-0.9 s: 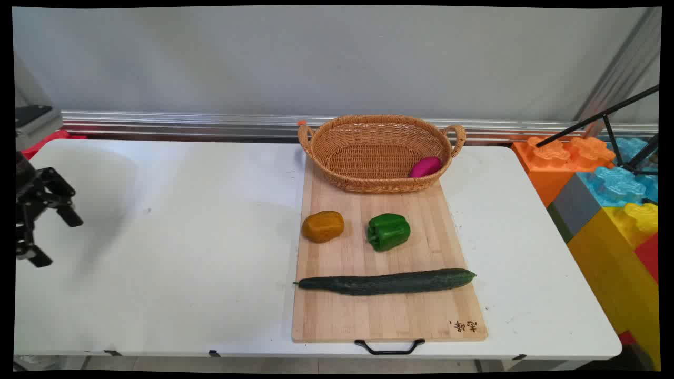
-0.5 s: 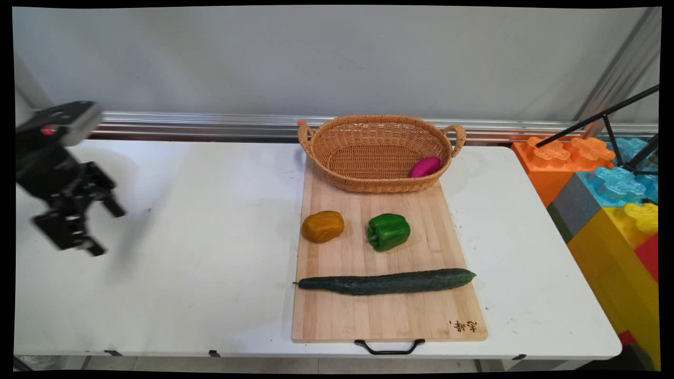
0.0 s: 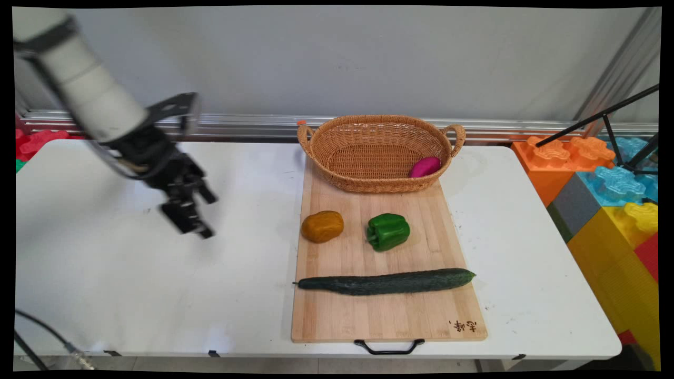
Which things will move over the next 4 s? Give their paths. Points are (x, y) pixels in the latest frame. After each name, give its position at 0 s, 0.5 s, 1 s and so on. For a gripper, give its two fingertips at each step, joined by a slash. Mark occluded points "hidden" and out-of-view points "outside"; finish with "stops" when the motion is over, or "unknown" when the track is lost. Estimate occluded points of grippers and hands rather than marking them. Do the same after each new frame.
yellow-brown potato: (322, 226) (322, 226) (322, 226) (324, 225) (334, 215) (360, 172) (371, 128) (368, 125) (362, 139)
robot gripper: (209, 234)/(213, 200) (285, 226)/(279, 195) (317, 236)/(309, 206) (328, 238)/(322, 212) (341, 229)/(334, 205) (366, 186)/(360, 163) (378, 140)/(372, 118) (375, 136)/(370, 116) (368, 151)/(364, 131)

